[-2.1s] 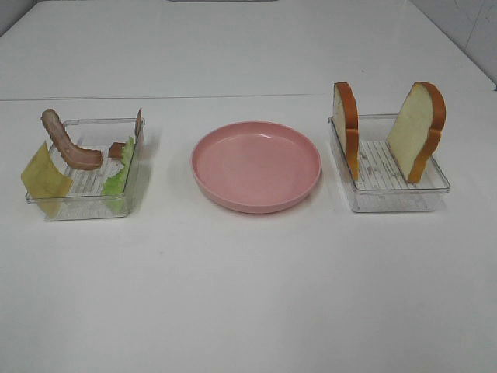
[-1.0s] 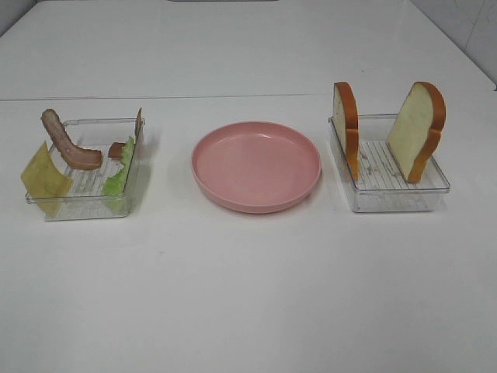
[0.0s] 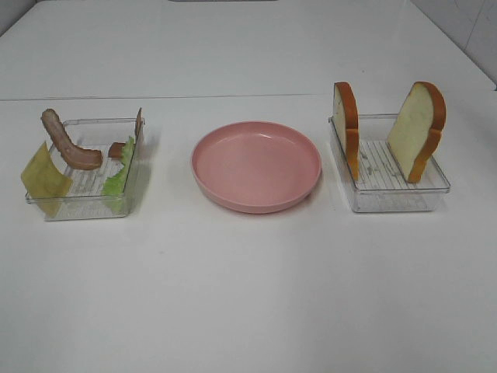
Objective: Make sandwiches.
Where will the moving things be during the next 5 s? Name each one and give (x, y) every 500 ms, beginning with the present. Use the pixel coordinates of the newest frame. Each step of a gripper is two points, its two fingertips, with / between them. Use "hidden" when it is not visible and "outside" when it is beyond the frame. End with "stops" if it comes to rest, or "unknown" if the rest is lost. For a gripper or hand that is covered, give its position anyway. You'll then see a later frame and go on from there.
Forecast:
slice of white bread: (346, 129) (346, 129) (346, 129) (346, 129) (346, 129) (349, 131) (349, 124) (328, 69) (296, 61) (269, 104) (241, 147)
right gripper: outside (317, 54)/(389, 58) (312, 94)/(380, 96) (308, 120)/(368, 120) (316, 129)/(360, 127) (336, 129)/(358, 123) (340, 120)/(360, 113) (321, 59)/(346, 54) (291, 47)/(319, 46) (265, 92)/(291, 95) (239, 137)/(262, 145)

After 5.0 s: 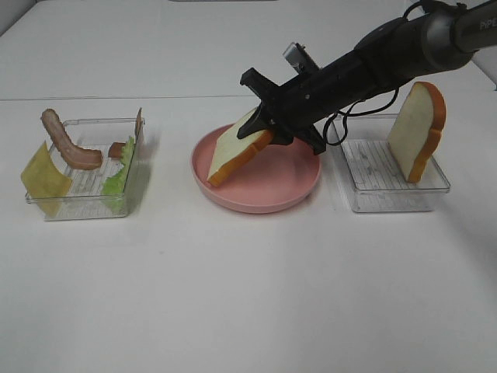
slice of white bread: (241, 147) (238, 152) (248, 155) (259, 167) stops
right gripper: (239, 137)/(262, 145) (238, 143)/(262, 148) (232, 141)/(276, 159) (259, 127)/(314, 142) (319, 85)/(395, 89) (447, 49)/(495, 53) outside outside outside outside outside

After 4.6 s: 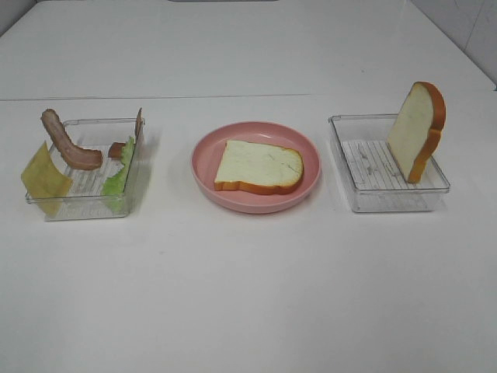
left gripper: outside outside outside outside (19, 126)/(98, 134) (57, 138)/(130, 149) (91, 151)/(143, 161) (105, 159)/(131, 164) (114, 164)/(124, 166) (114, 164)/(124, 166) (114, 161)/(123, 162)

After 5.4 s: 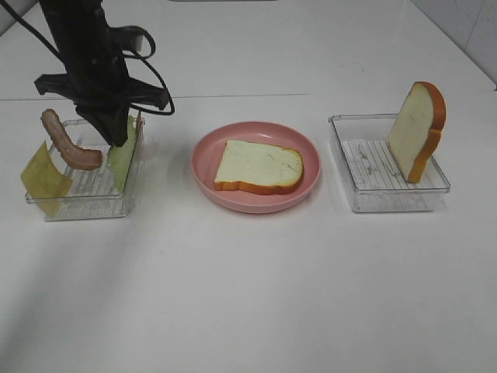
green lettuce leaf: (122, 152) (140, 98) (193, 113) (247, 129) (301, 145) (274, 148) (259, 157) (253, 160) stops
left gripper: (112, 145)/(120, 146) (125, 91)/(133, 91) (181, 109)/(188, 107) (236, 126)/(243, 123) (292, 144)/(297, 138) (258, 144)/(264, 139) (238, 152)/(245, 148) (191, 135)/(217, 140) (122, 103)/(179, 121) (94, 94)/(157, 111) (104, 112)/(165, 124)

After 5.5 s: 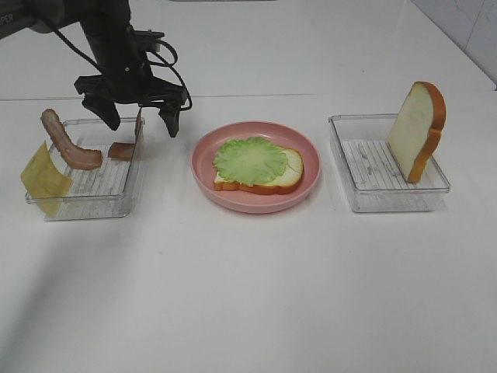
bacon strip: (130, 140) (130, 140) (130, 140) (134, 133) (139, 123) (197, 113) (247, 113) (294, 118) (308, 140) (278, 146) (268, 155)
left gripper: (115, 130)/(173, 137) (122, 129)/(164, 134) (129, 129)/(154, 130) (135, 119)/(149, 119) (141, 103)/(146, 103) (195, 92)/(200, 90) (245, 89)/(250, 88) (294, 93)/(299, 92) (297, 124)/(303, 121) (255, 132)/(259, 131) (241, 137)/(255, 139)

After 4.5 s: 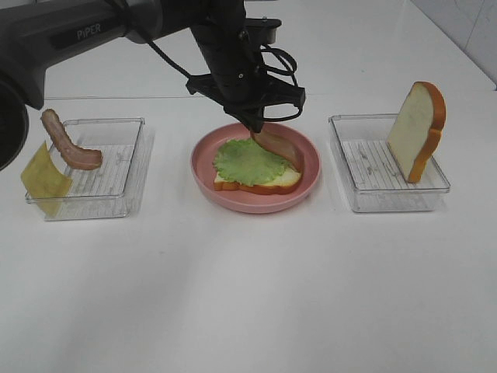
bacon strip: (278, 146) (268, 155) (260, 162) stops
left gripper: (255, 132)/(259, 131) (241, 137)/(255, 139) (209, 121)/(263, 134) (161, 68)/(227, 88) (46, 36)/(106, 49) (7, 48)/(65, 56) (19, 89)/(78, 95) (30, 131)/(92, 133) (41, 131)/(82, 132) (52, 132)/(73, 132) (61, 132)/(65, 131)

